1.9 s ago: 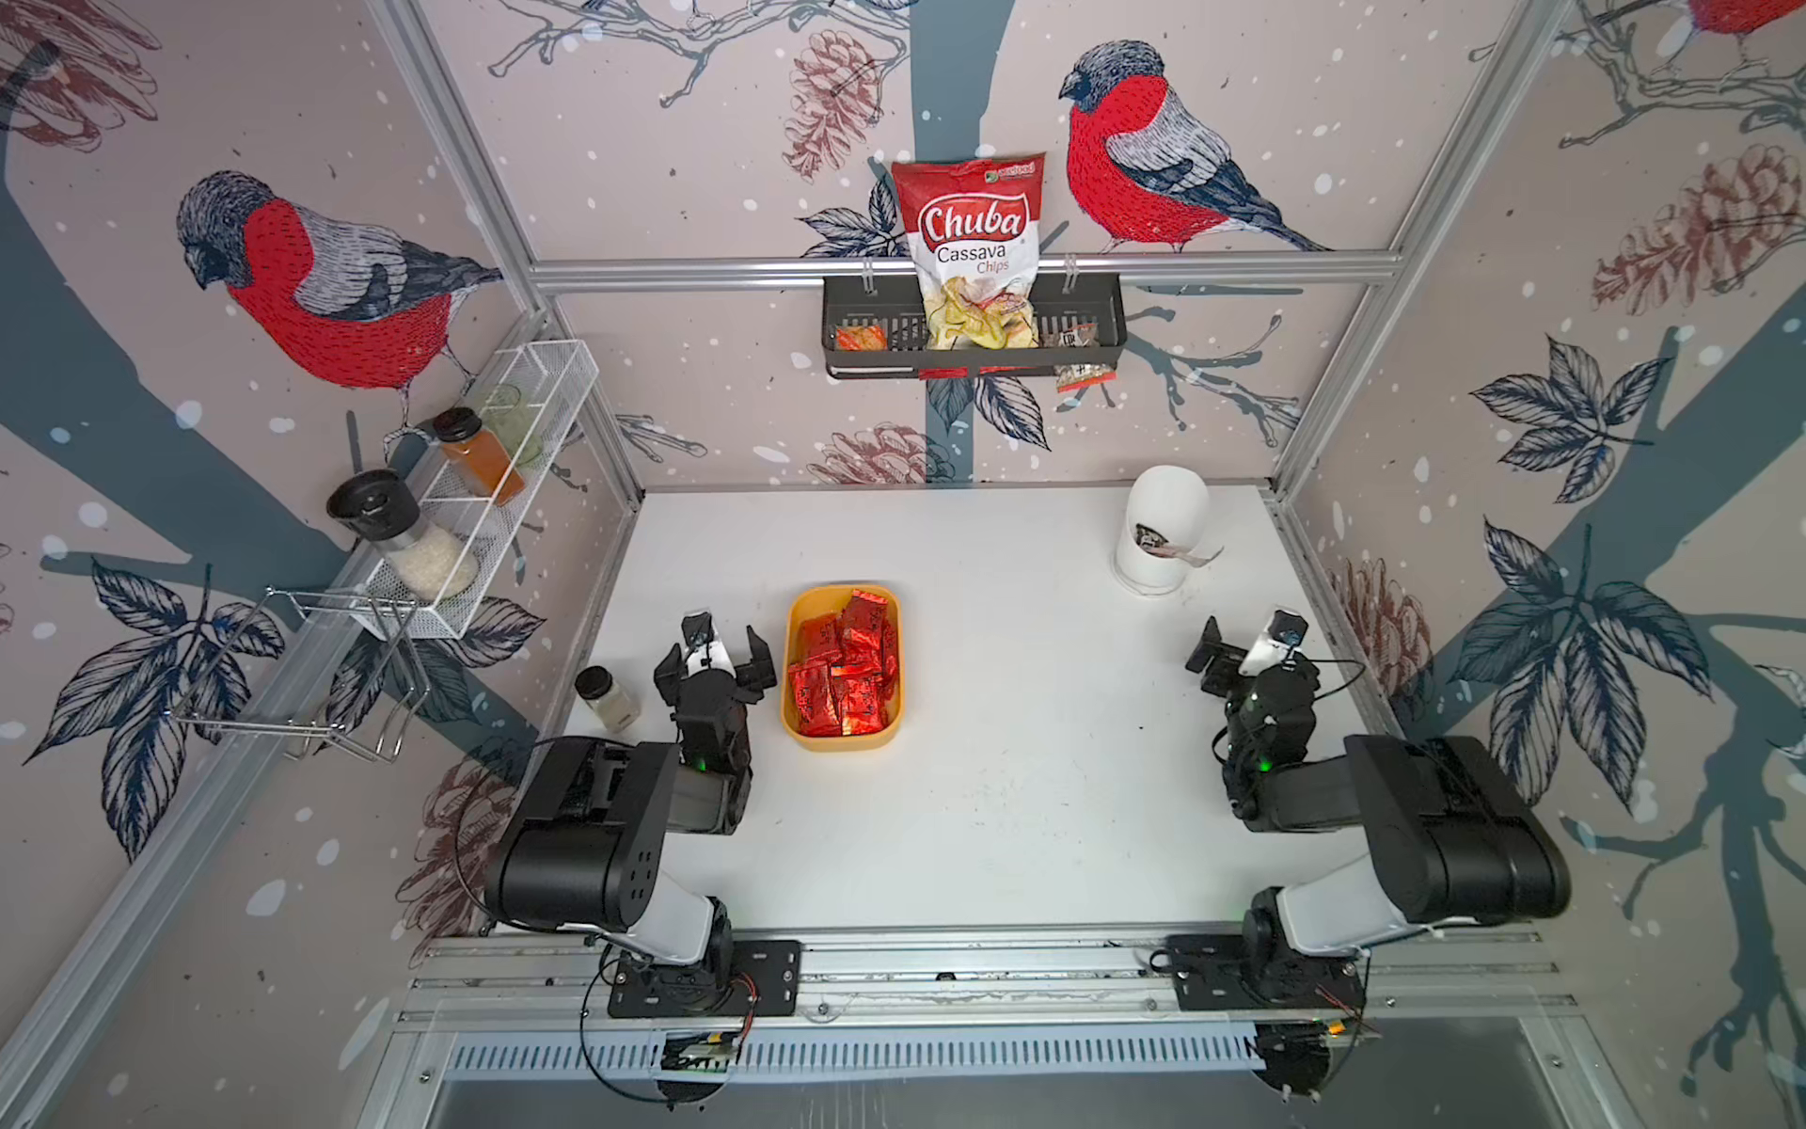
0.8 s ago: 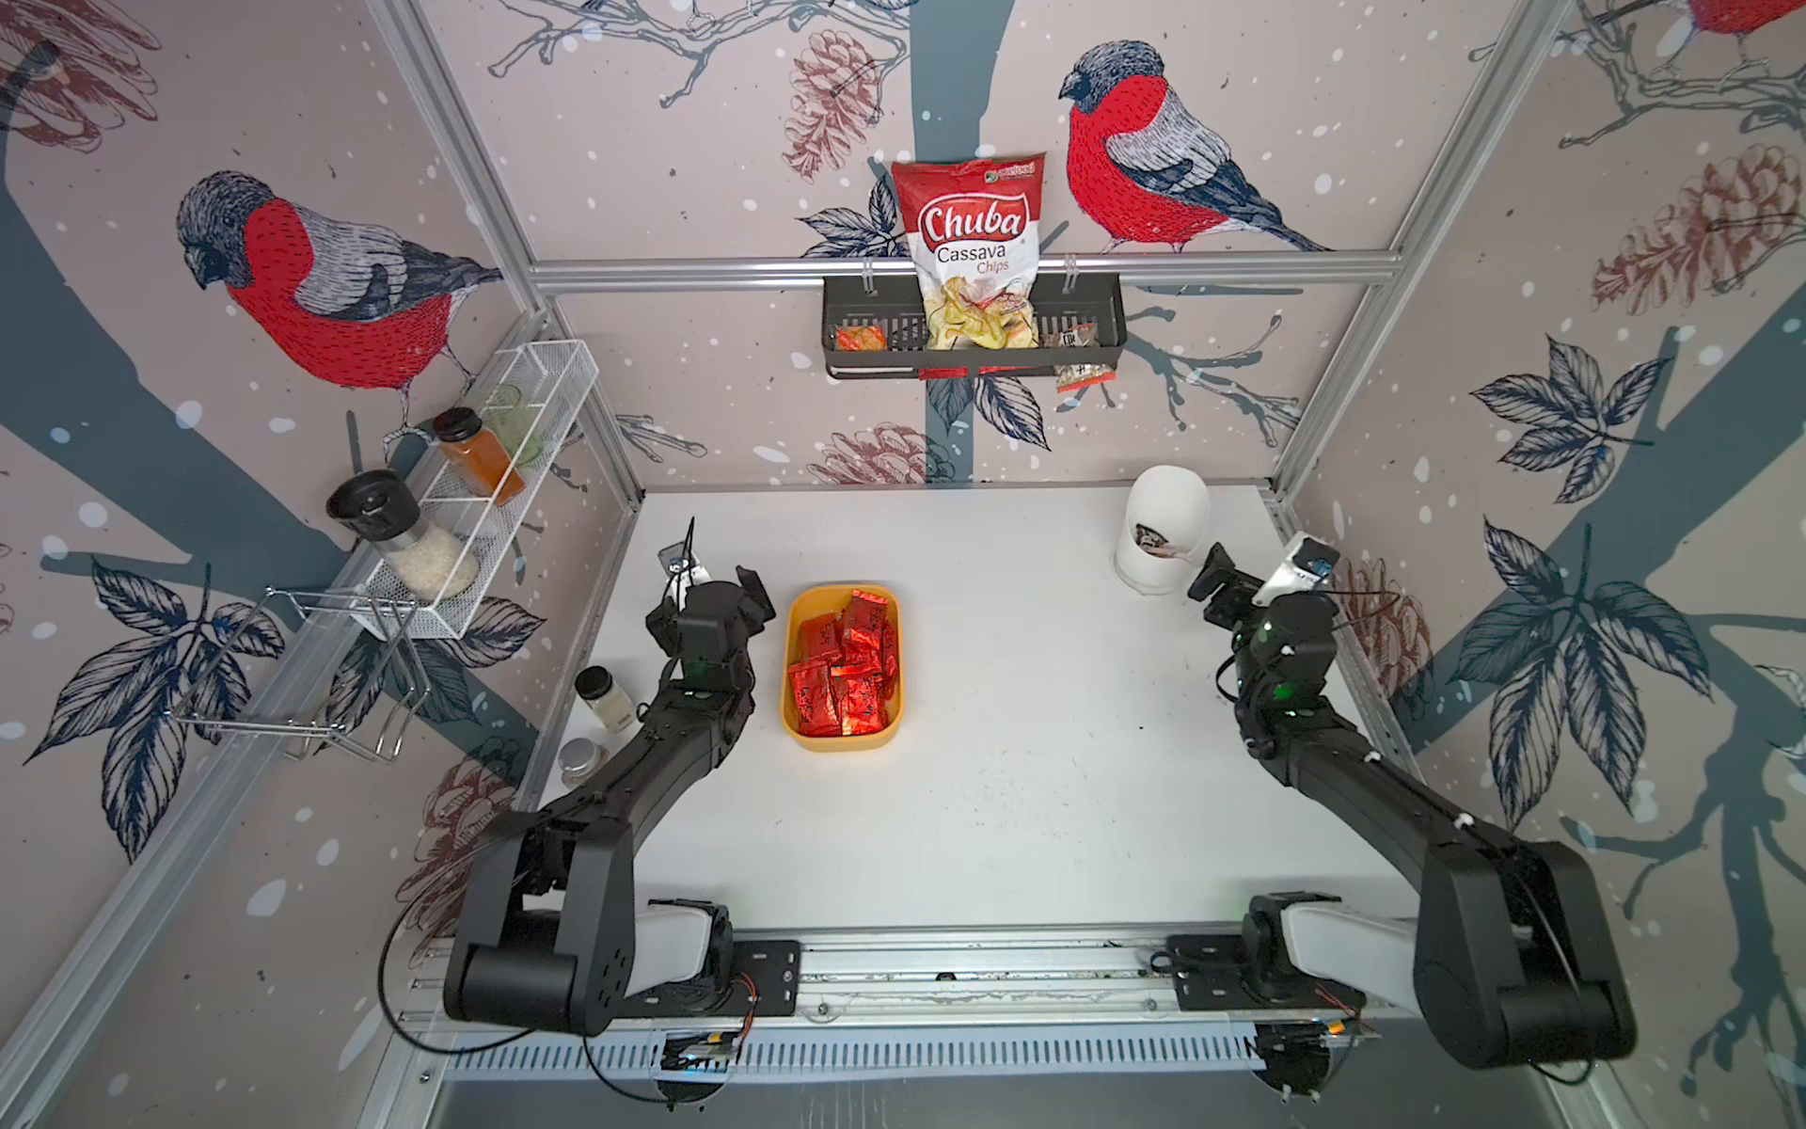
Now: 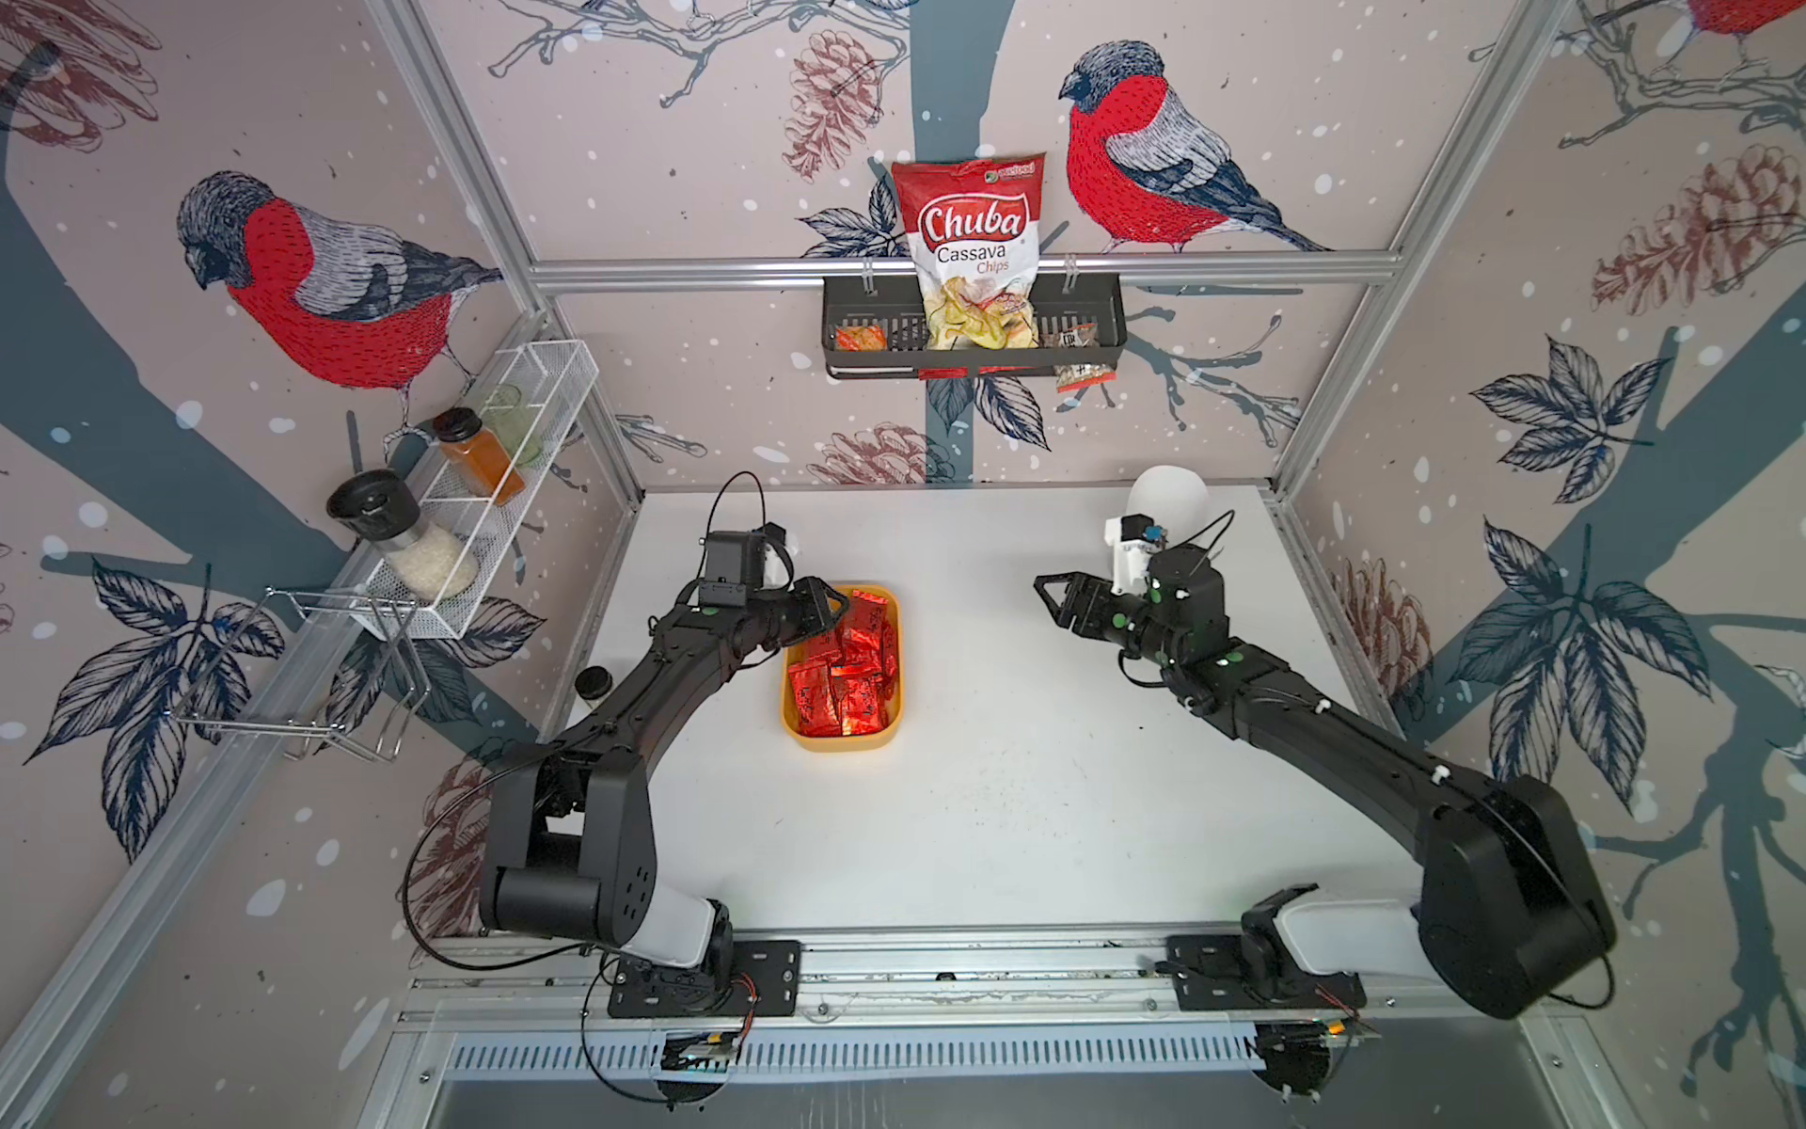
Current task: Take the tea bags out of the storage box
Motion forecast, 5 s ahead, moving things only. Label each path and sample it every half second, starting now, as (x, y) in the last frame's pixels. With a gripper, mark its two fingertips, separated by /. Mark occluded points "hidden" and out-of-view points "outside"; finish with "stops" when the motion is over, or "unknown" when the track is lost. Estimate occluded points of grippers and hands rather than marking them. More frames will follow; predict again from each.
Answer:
red tea bag: (861, 618) (861, 618) (861, 618) (863, 610) (863, 587) (897, 556) (926, 562) (937, 564) (937, 570) (955, 569) (963, 586)
robot's left gripper: (830, 610)/(848, 602) (838, 638)/(854, 631) (842, 647)/(858, 640) (852, 639)/(852, 639) (849, 617)/(850, 616) (878, 591)/(878, 591) (906, 596)/(907, 595) (917, 600)/(917, 600) (915, 609)/(917, 606) (888, 609)/(902, 594) (844, 645)/(865, 633)
robot's right gripper: (1037, 582)/(1067, 589) (1009, 601)/(1038, 605) (1009, 604)/(1038, 608) (1008, 606)/(1036, 611) (996, 603)/(1023, 609) (963, 582)/(981, 599) (948, 562)/(951, 577) (948, 566)/(947, 576) (959, 571)/(958, 577) (986, 562)/(986, 566) (988, 576)/(990, 580)

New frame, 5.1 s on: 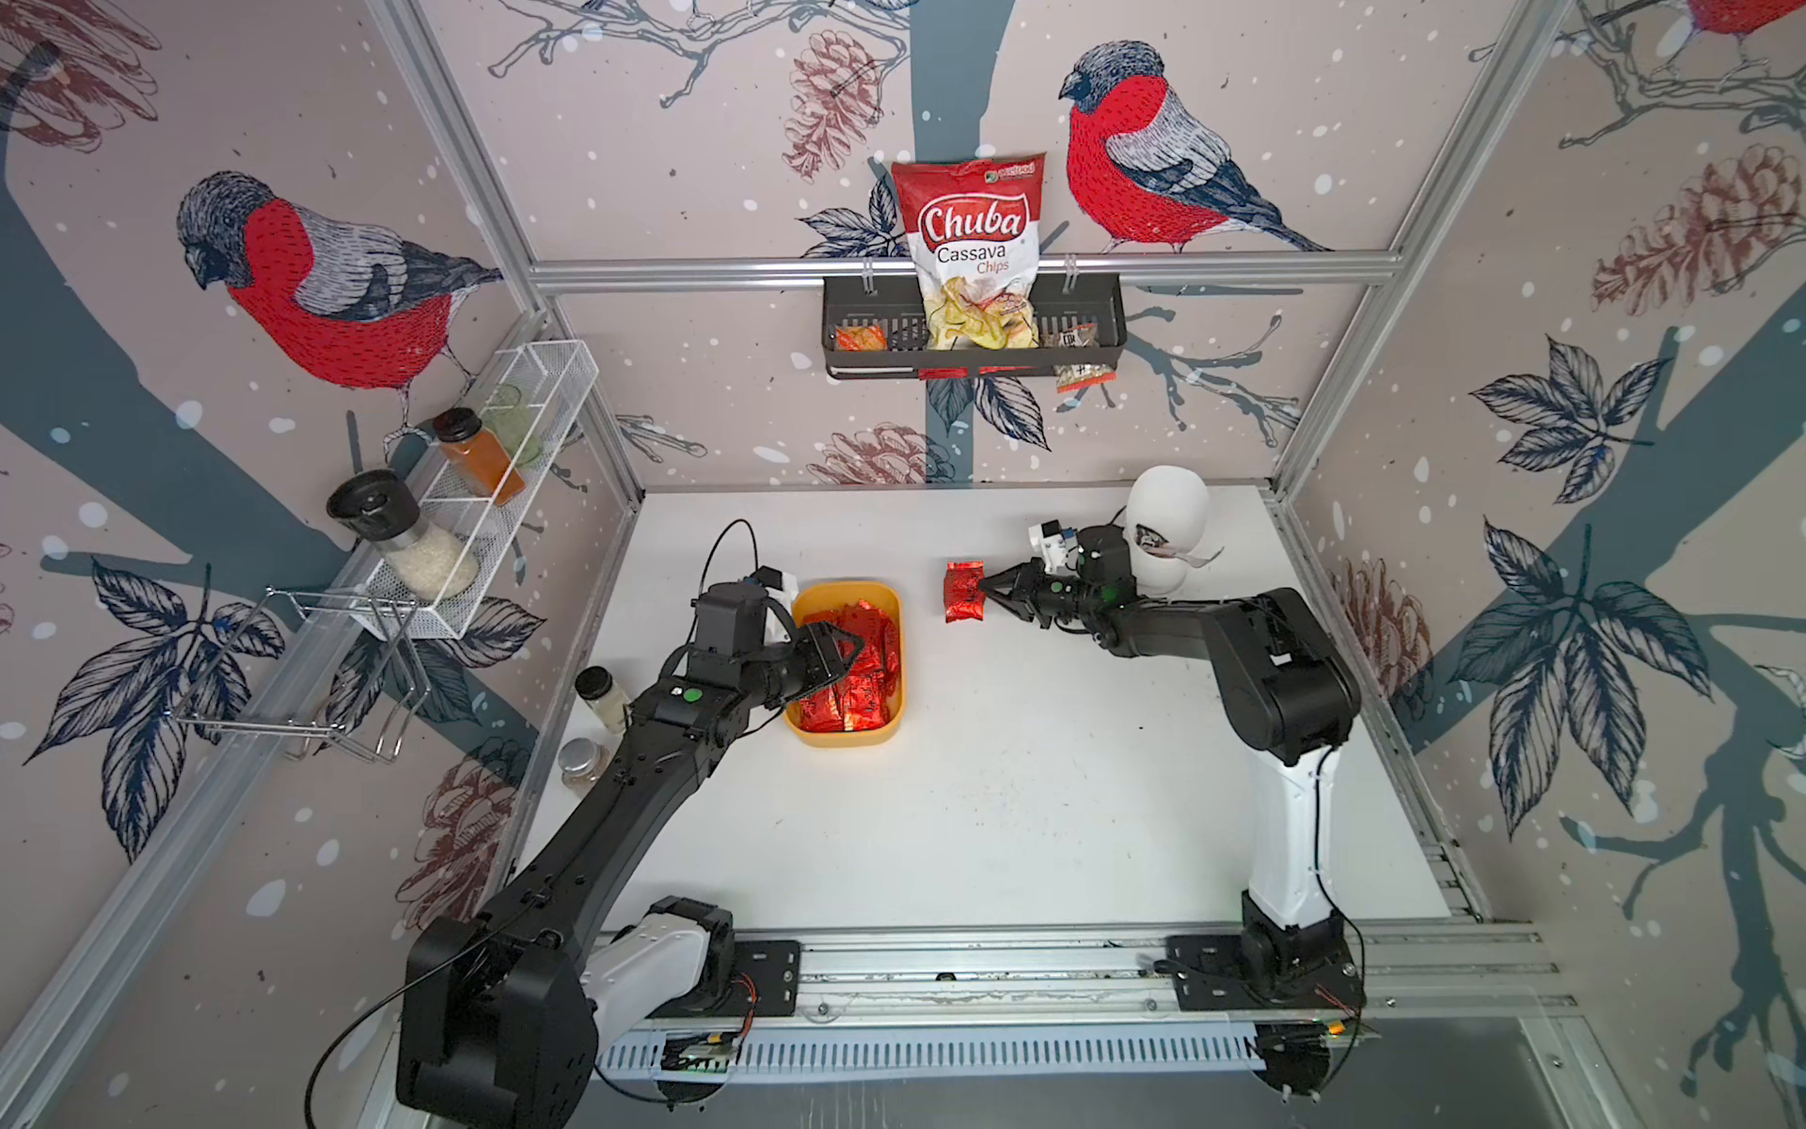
red tea bag: (861, 700) (861, 700) (861, 700) (861, 700) (861, 700) (860, 700) (858, 697) (894, 649) (974, 592) (1024, 579) (1016, 581)
robot's left gripper: (839, 653)/(861, 642) (826, 666)/(850, 656) (818, 666)/(842, 656) (795, 666)/(817, 656) (781, 671)/(803, 660) (784, 674)/(806, 662) (785, 675)/(806, 664) (801, 659)/(823, 648) (847, 646)/(868, 638) stops
robot's right gripper: (979, 584)/(981, 588) (969, 586)/(976, 592) (976, 576)/(1001, 587) (897, 622)/(922, 621) (863, 662)/(884, 659) (860, 679)/(876, 676) (866, 677)/(867, 677) (880, 633)/(882, 633) (989, 576)/(990, 576) (1035, 564)/(1036, 564) (1026, 569)/(1029, 569)

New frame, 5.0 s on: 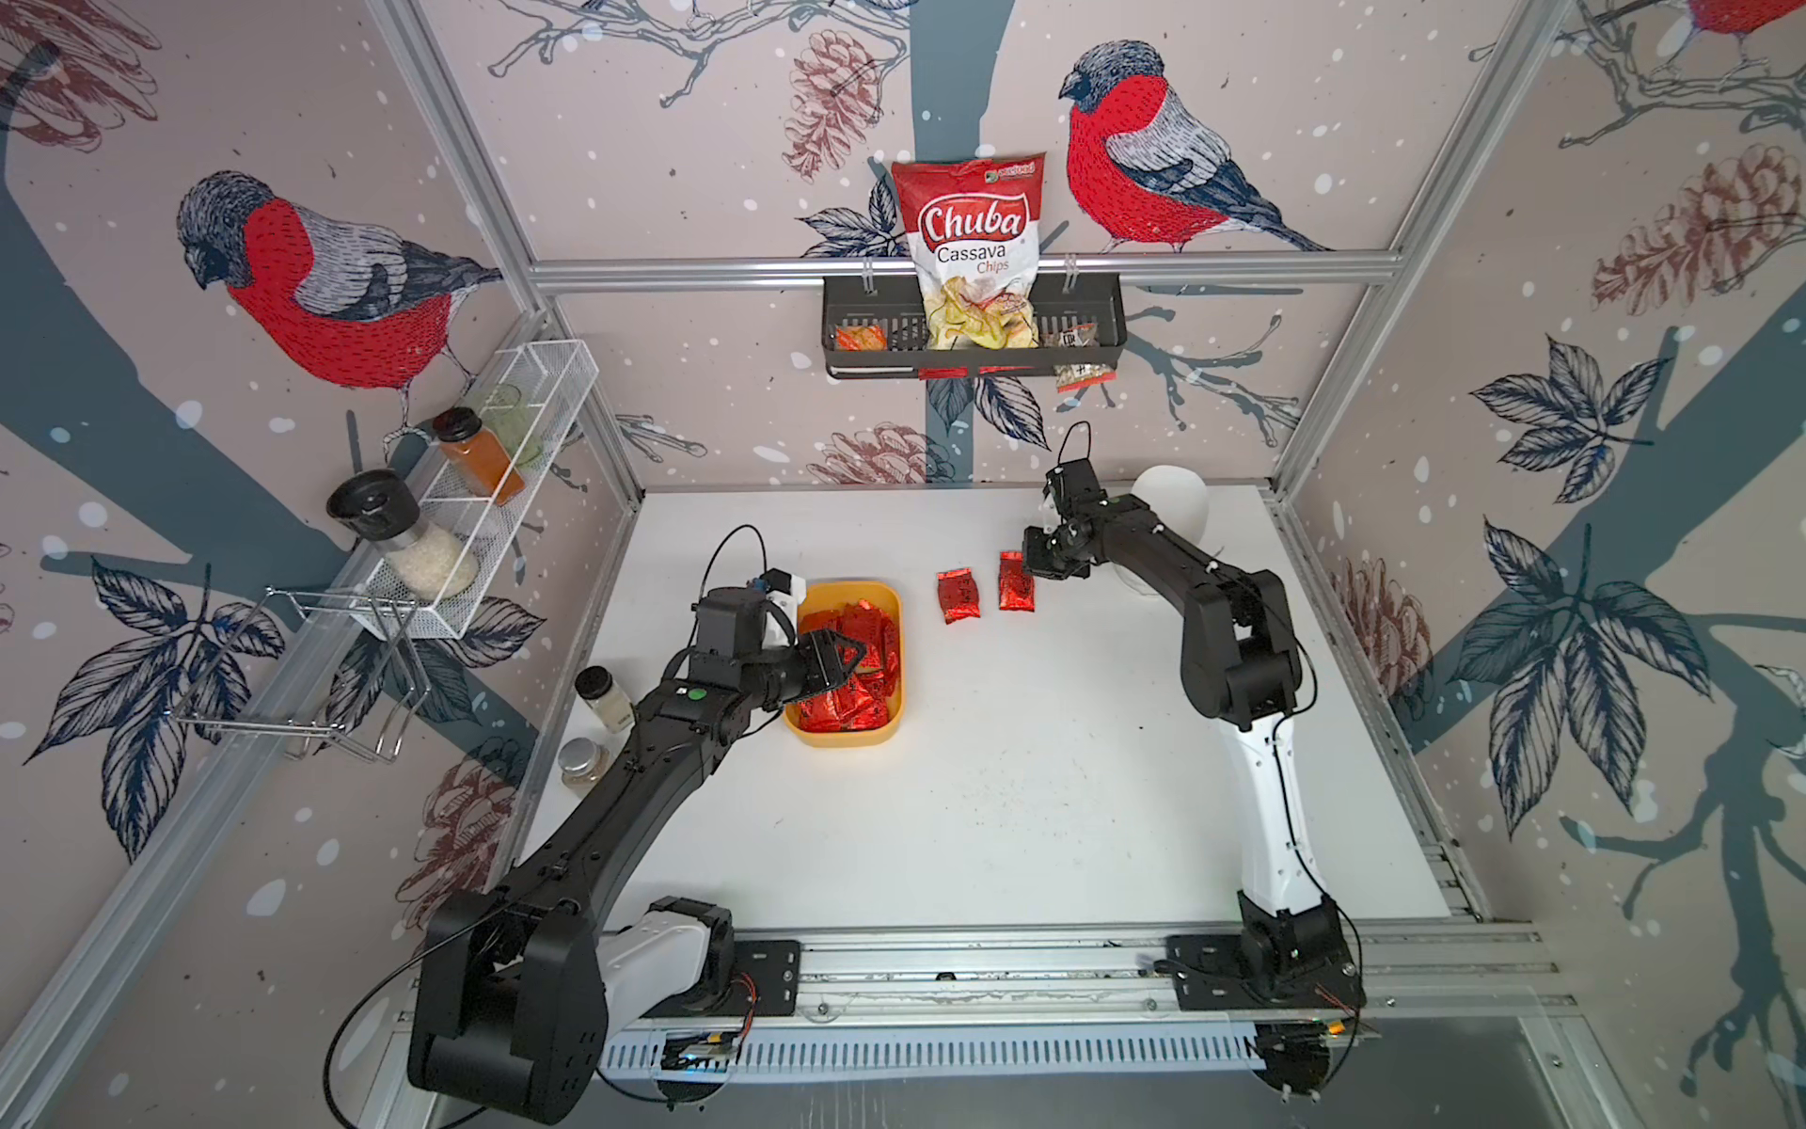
red tea bag: (816, 694) (816, 694) (816, 694) (816, 693) (815, 689) (813, 683) (844, 639) (974, 582) (979, 627) (963, 647) (957, 655)
robot's left gripper: (842, 657)/(864, 649) (826, 659)/(850, 650) (770, 665)/(795, 651) (753, 682)/(776, 666) (758, 686)/(780, 670) (759, 686)/(782, 670) (774, 663)/(796, 650) (815, 660)/(837, 649) stops
robot's right gripper: (1027, 568)/(1029, 569) (1009, 548)/(1037, 550) (904, 583)/(931, 577) (825, 654)/(845, 648) (822, 685)/(838, 679) (823, 688)/(825, 687) (855, 635)/(857, 635) (995, 575)/(997, 576) (991, 621)/(993, 621) (970, 649)/(972, 650) (959, 625)/(983, 625)

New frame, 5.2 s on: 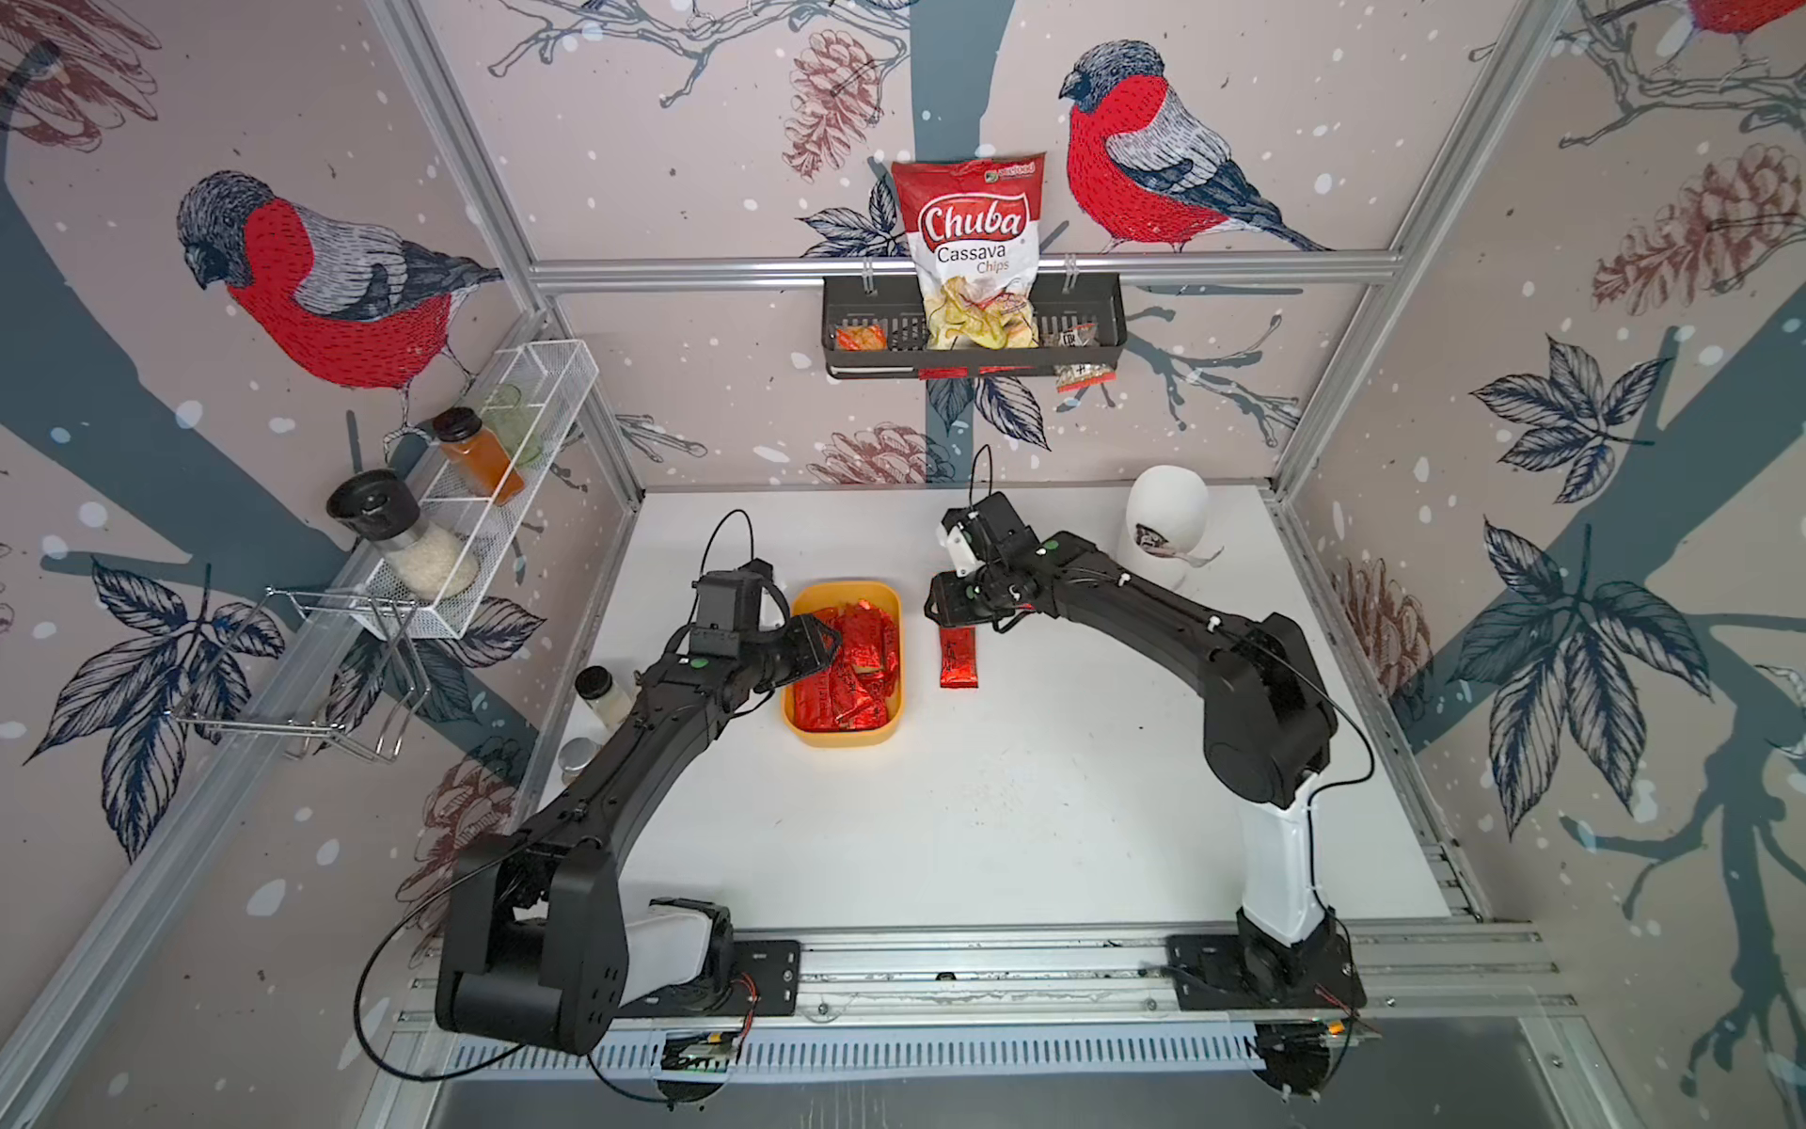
red tea bag: (863, 638) (863, 638) (864, 638) (870, 639) (890, 629) (983, 654) (1018, 660) stops
robot's left gripper: (818, 647)/(839, 637) (830, 626)/(845, 621) (844, 627)/(854, 625) (850, 622)/(851, 622) (862, 604)/(863, 604) (973, 652)/(974, 652) (1009, 650)/(1010, 650) (1001, 643)/(1019, 640) (915, 603)/(927, 601) (886, 638)/(891, 638) (878, 650)/(891, 648)
robot's right gripper: (926, 611)/(951, 608) (913, 640)/(937, 635) (942, 652)/(965, 649) (950, 647)/(972, 645) (953, 613)/(976, 617) (1070, 594)/(1094, 603) (1087, 608)/(1112, 617) (1085, 610)/(1111, 620) (995, 612)/(1022, 617) (946, 620)/(971, 622) (949, 625)/(974, 627)

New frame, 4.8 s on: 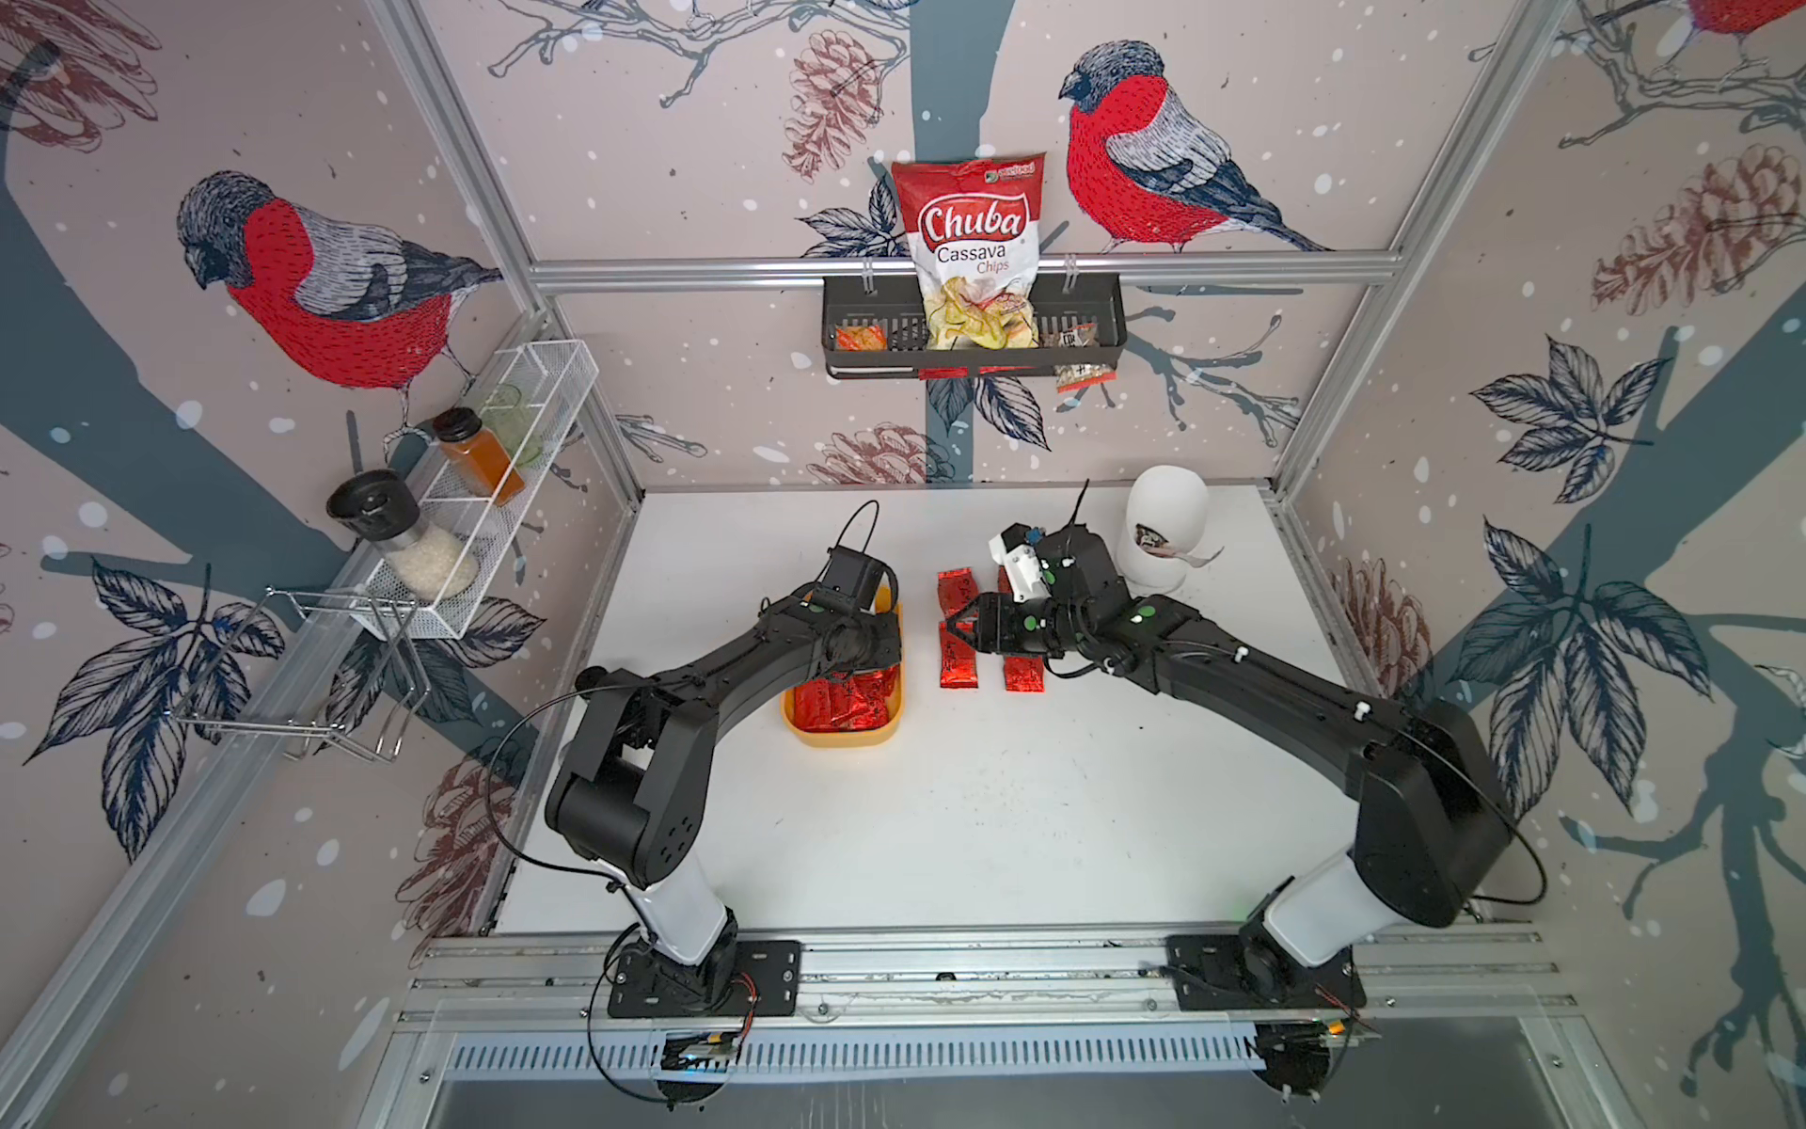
red tea bag: (889, 652) (890, 642) (892, 615) (966, 613) (1061, 587) (1090, 567) (1090, 571) (1083, 575) (1076, 579) hidden (1072, 581)
robot's left gripper: (877, 647)/(891, 646) (885, 649)/(887, 649) (889, 610)/(889, 610) (967, 642)/(968, 642) (1055, 581)/(1055, 580) (1089, 557)/(1090, 557) (1076, 565)/(1077, 564) (1057, 570)/(1072, 562) (1027, 534)/(1050, 528) (846, 592)/(868, 585) (751, 616)/(774, 603)
robot's right gripper: (948, 625)/(973, 627) (953, 626)/(978, 628) (980, 607)/(1005, 610) (1058, 615)/(1083, 620) (1104, 606)/(1131, 613) (1119, 603)/(1146, 611) (1120, 604)/(1147, 611) (1121, 607)/(1148, 614) (1087, 620)/(1114, 627) (938, 634)/(963, 634) (844, 597)/(864, 601)

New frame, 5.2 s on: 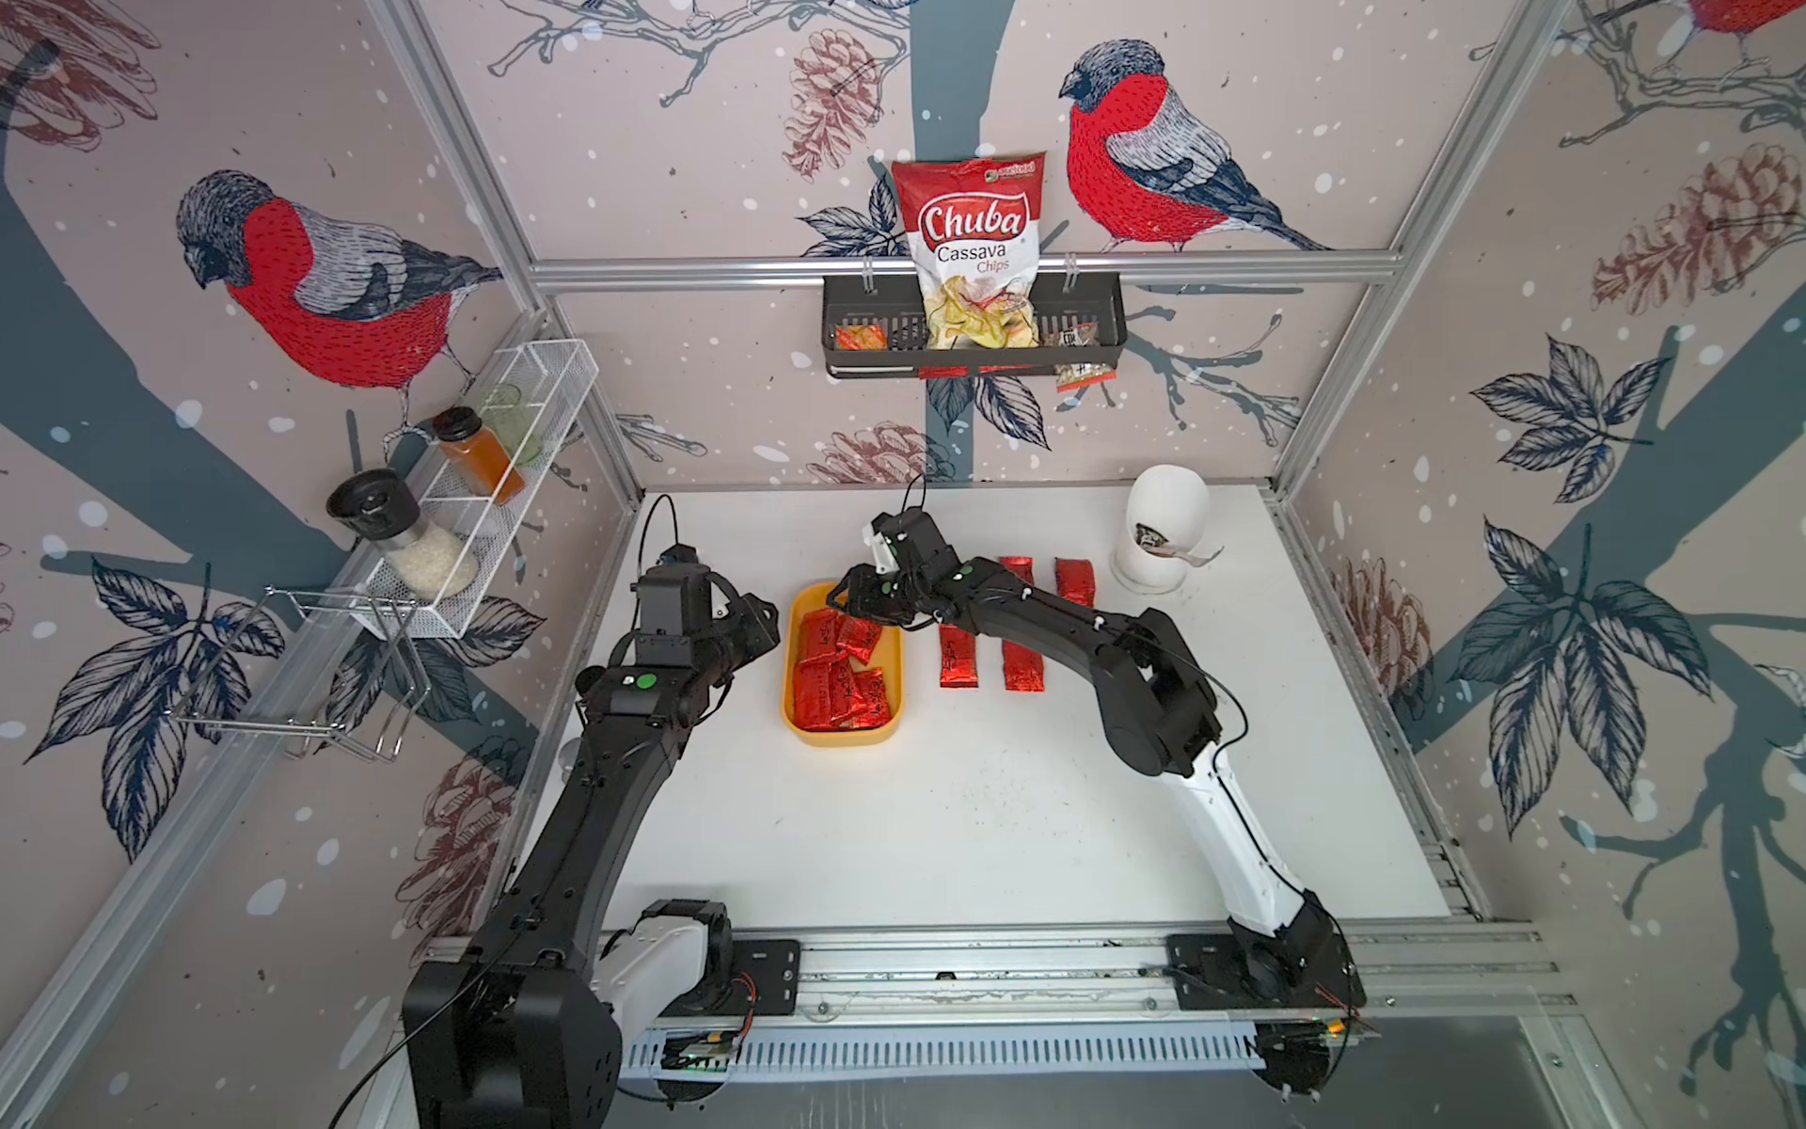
red tea bag: (858, 635) (855, 635) (854, 636) (899, 624) (1005, 634) (1099, 671) stops
robot's left gripper: (751, 623)/(774, 609) (758, 638)/(781, 625) (762, 647)/(784, 634) (778, 642)/(800, 631) (865, 653)/(887, 647) (880, 649)/(902, 644) (856, 654)/(879, 647) (844, 627)/(866, 622) (845, 625)/(862, 623) (851, 634)/(857, 634) (852, 618)/(853, 617)
robot's right gripper: (827, 600)/(847, 605) (821, 622)/(838, 626) (828, 634)/(829, 635) (850, 590)/(852, 590) (1037, 630)/(1038, 630) (1113, 664)/(1115, 664) (1098, 656)/(1100, 657) (1084, 633)/(1114, 633) (1038, 635)/(1071, 632) (1014, 645)/(1045, 642) (1015, 642)/(1046, 639)

